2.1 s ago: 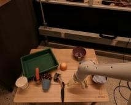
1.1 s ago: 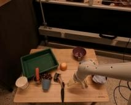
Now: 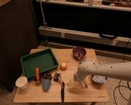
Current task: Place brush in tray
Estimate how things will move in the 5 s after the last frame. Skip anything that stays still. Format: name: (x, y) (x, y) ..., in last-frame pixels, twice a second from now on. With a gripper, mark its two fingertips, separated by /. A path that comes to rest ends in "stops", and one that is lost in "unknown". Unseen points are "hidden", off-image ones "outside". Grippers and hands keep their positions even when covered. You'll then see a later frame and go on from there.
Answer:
robot's right gripper: (68, 84)/(79, 78) (62, 83)/(73, 75) (55, 83)/(67, 73) (55, 83)/(66, 74) (55, 83)/(66, 76) (55, 84)/(66, 77) (54, 86)/(65, 78) (55, 86)/(65, 79) (58, 84)/(62, 81) (60, 82)/(61, 82) (62, 81)/(63, 81)

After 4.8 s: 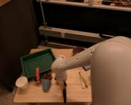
black-handled dish brush: (63, 86) (64, 84) (62, 78) (56, 66) (46, 59) (43, 55) (47, 56) (46, 59) (44, 60) (45, 60) (47, 60)
robot's right gripper: (61, 82)/(62, 82) (63, 80)/(64, 79) (63, 75)/(63, 74) (55, 65)/(56, 64) (44, 57)/(45, 56) (40, 53)/(41, 53) (44, 55)/(44, 55) (44, 58)/(44, 57) (41, 60)/(42, 58) (38, 63)/(44, 56) (37, 63)/(44, 55)

